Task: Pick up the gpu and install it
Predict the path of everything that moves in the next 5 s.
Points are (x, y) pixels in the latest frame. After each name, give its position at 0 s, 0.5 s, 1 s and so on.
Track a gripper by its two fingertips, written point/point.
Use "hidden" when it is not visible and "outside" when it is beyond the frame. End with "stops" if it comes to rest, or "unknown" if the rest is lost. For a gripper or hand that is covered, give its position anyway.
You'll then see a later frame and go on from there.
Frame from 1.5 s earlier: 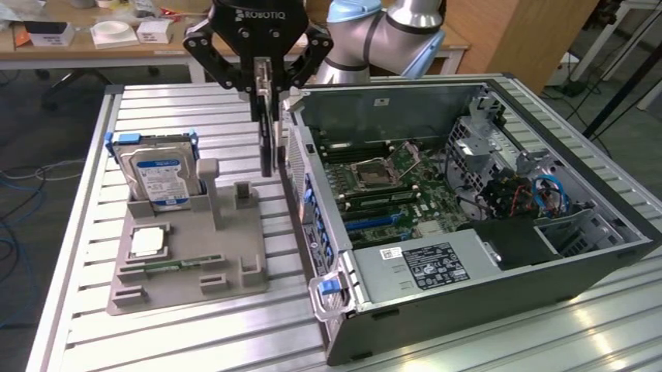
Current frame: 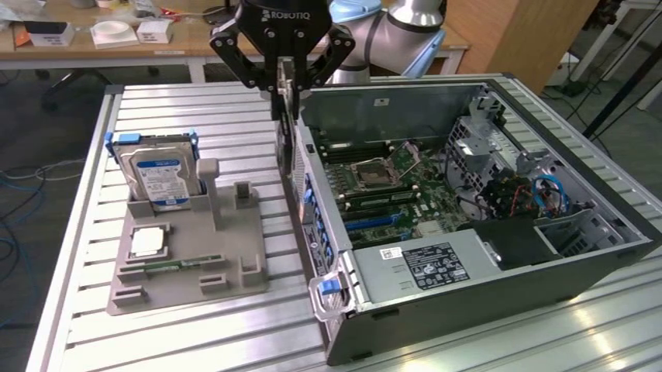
black graphics card: (286, 121) (292, 120) (298, 119) (303, 119) (308, 118) (313, 118) (319, 118) (324, 117) (329, 117) (334, 116) (339, 116)
gripper: (291, 116)/(276, 117) (297, 116)/(283, 116) (303, 115)/(288, 116) (308, 115)/(294, 115) (313, 114)/(299, 115) (318, 114)/(304, 115) (324, 114)/(310, 114) (329, 113)/(316, 114) (335, 113)/(321, 113) (340, 113)/(327, 113) (346, 112)/(332, 113)

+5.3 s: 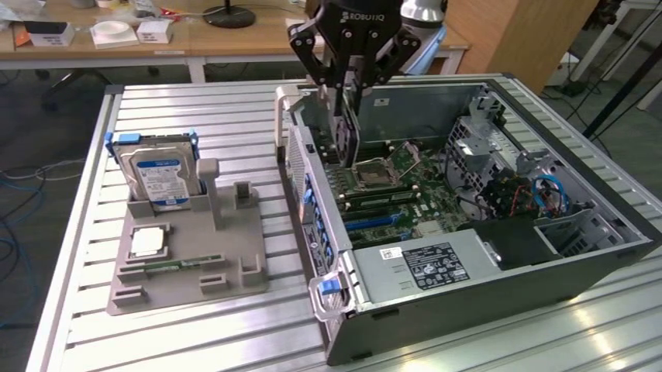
black graphics card: (342, 116) (350, 116) (357, 115) (365, 115) (371, 114) (378, 114) (385, 114) (391, 113) (396, 113) (401, 113) (405, 113)
gripper: (349, 112)/(336, 112) (356, 111)/(343, 112) (364, 111)/(350, 111) (371, 110)/(358, 111) (378, 110)/(365, 110) (386, 109)/(373, 110) (393, 109)/(381, 109) (400, 108)/(388, 109) (406, 108)/(394, 108) (411, 107)/(399, 108) (416, 107)/(404, 108)

